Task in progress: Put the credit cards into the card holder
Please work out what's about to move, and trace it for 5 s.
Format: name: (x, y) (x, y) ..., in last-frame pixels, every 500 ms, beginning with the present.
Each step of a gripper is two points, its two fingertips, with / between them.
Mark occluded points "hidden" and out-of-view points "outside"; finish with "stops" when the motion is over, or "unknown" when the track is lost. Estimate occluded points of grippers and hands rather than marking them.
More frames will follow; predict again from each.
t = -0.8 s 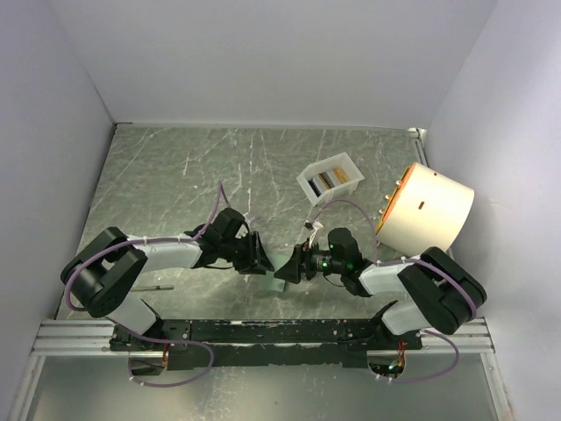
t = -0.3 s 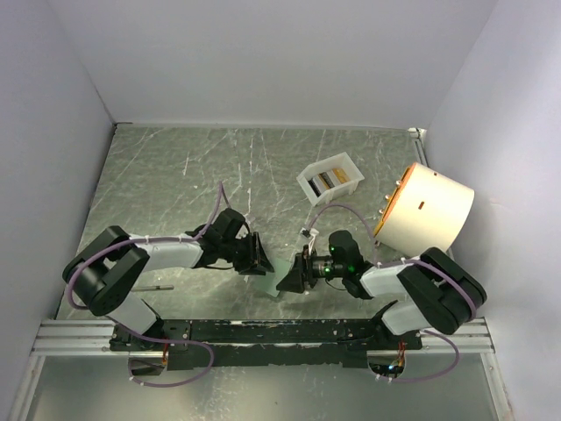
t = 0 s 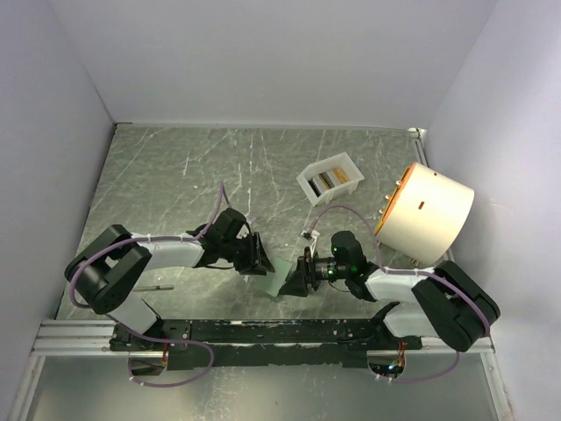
robot's left gripper: (265, 273)/(273, 270) (267, 272)/(275, 269) (265, 270)/(269, 269) (262, 279)/(265, 278) (274, 291)/(278, 289) (275, 281)/(278, 280) (273, 275)/(275, 275) stops
robot's right gripper: (279, 291)/(285, 283) (284, 301)/(291, 296) (294, 275)/(302, 279) (283, 292)/(289, 295) (283, 277)/(291, 279) (292, 277)/(300, 279) (292, 267)/(298, 268) (289, 271)/(293, 272) stops

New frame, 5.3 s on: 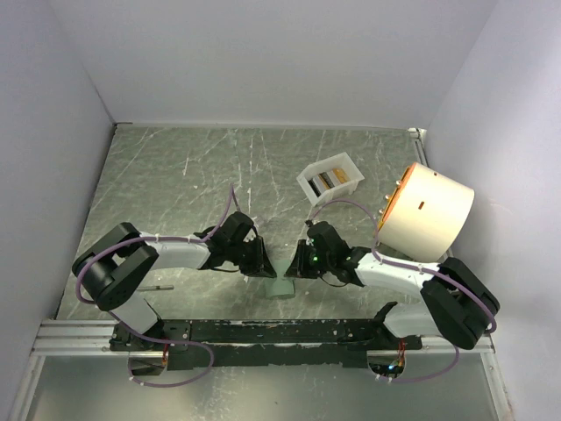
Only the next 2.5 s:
robot's left gripper: (274, 276)/(275, 275) (274, 276)/(276, 275) (274, 276)/(275, 275) (274, 276)/(275, 275) (267, 251)/(277, 249) (234, 218)/(257, 217)
robot's right gripper: (286, 273)/(289, 274) (283, 274)/(286, 274) (283, 274)/(284, 274) (283, 275)/(284, 275) (279, 259)/(283, 259) (280, 221)/(311, 221)

